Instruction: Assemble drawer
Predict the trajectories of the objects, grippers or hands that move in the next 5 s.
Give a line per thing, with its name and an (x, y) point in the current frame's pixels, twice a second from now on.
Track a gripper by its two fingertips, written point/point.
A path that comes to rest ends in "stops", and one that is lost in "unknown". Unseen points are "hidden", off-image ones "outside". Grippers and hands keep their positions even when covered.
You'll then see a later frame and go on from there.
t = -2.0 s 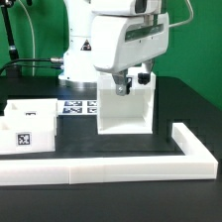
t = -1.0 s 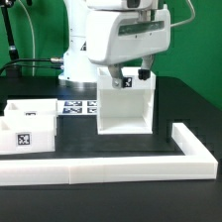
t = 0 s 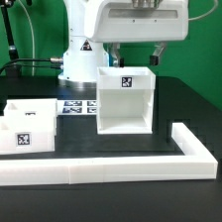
white drawer cabinet: (126, 101) (126, 101) (126, 101) (126, 101) (126, 101) (126, 101) (126, 105) (131, 117) (131, 122) (129, 120) (128, 117)
gripper: (123, 66)/(153, 65) (131, 65)/(162, 62) (131, 66)/(162, 65) (134, 76)/(164, 75) (147, 77)/(151, 77) (148, 77)/(150, 77) (149, 80)/(150, 80) (157, 89)/(159, 89) (158, 94)/(160, 94) (160, 93)/(163, 93) (161, 96)/(163, 96)

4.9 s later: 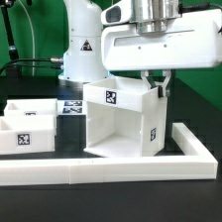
white drawer cabinet: (126, 117) (138, 114) (151, 114) (157, 117) (162, 121) (164, 123) stops
gripper: (159, 96)/(161, 96) (164, 94)/(166, 95) (167, 95)/(168, 95) (175, 99)/(176, 99) (183, 105)/(184, 106) (184, 108)/(185, 109) (180, 106)/(191, 111) (174, 99)/(194, 104) (157, 79)/(178, 80) (120, 74)/(155, 70) (93, 78)/(131, 72)

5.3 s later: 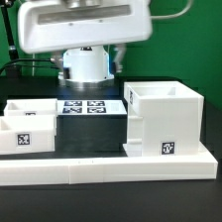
white drawer with knob: (26, 134) (26, 134) (26, 134) (26, 134) (26, 134) (26, 134) (26, 133) (27, 128) (29, 123) (32, 120) (41, 123)
gripper: (67, 78)/(106, 73) (38, 101)/(76, 99) (38, 101)/(75, 99) (31, 117)/(66, 115) (35, 127)/(70, 126) (36, 133)/(70, 133) (42, 134)/(64, 134) (52, 134)/(54, 134) (55, 128)/(57, 128) (53, 119)/(56, 119) (58, 122)/(60, 121)

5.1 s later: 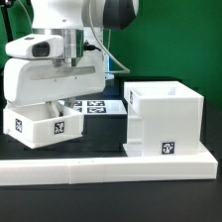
white drawer with knob: (43, 124) (64, 129) (75, 133) (84, 137) (86, 138) (82, 139) (76, 139) (83, 141) (90, 142) (96, 143) (102, 143)
gripper: (59, 121)/(61, 121) (60, 123)/(62, 122) (73, 128)/(74, 127) (81, 130)/(81, 130) (81, 131)/(81, 131) (81, 132)/(81, 131) (72, 132)/(73, 132) (62, 133)/(62, 132) (81, 137)/(82, 136) (80, 138)/(80, 138) (93, 139)/(93, 138)

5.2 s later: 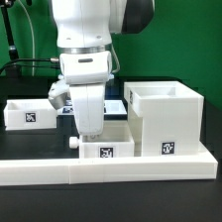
white drawer with knob: (105, 143) (107, 144) (109, 144) (111, 145) (116, 144) (119, 144) (119, 144) (119, 144) (119, 144) (119, 144) (123, 143)
gripper: (92, 139)/(92, 138) (97, 139)/(97, 138) (99, 141)/(99, 140) (99, 141)/(99, 140) (101, 142)/(101, 141) (104, 142)/(104, 141) (105, 137)/(102, 129) (95, 111)/(91, 98) (59, 128)/(58, 113) (56, 142)/(55, 125) (78, 146)/(79, 127)

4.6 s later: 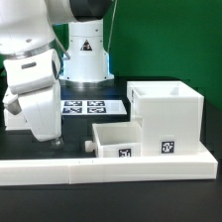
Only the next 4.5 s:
white drawer with knob: (119, 144) (124, 143) (126, 143) (126, 143) (126, 143) (133, 143) (147, 142) (152, 142) (154, 142) (154, 142)
gripper: (58, 144)/(57, 127) (82, 146)/(83, 126) (86, 145)/(91, 125) (83, 147)/(90, 128) (84, 147)/(88, 128) (91, 148)/(91, 129) (112, 147)/(111, 129) (106, 146)/(107, 127) (79, 127)/(85, 111) (77, 127)/(84, 111)

